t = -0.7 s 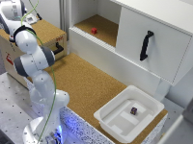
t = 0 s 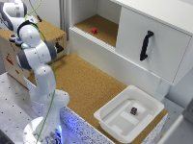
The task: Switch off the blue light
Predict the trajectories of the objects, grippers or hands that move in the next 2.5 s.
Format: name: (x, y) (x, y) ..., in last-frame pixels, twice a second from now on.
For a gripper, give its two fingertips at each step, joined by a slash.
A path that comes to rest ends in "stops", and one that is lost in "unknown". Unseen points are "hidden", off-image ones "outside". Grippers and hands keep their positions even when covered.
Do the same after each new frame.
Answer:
gripper: (17, 30)/(17, 31) (19, 33)/(19, 34) (19, 32)/(19, 32) (25, 26)/(23, 27) (37, 27)/(26, 29) (47, 31)/(36, 31)

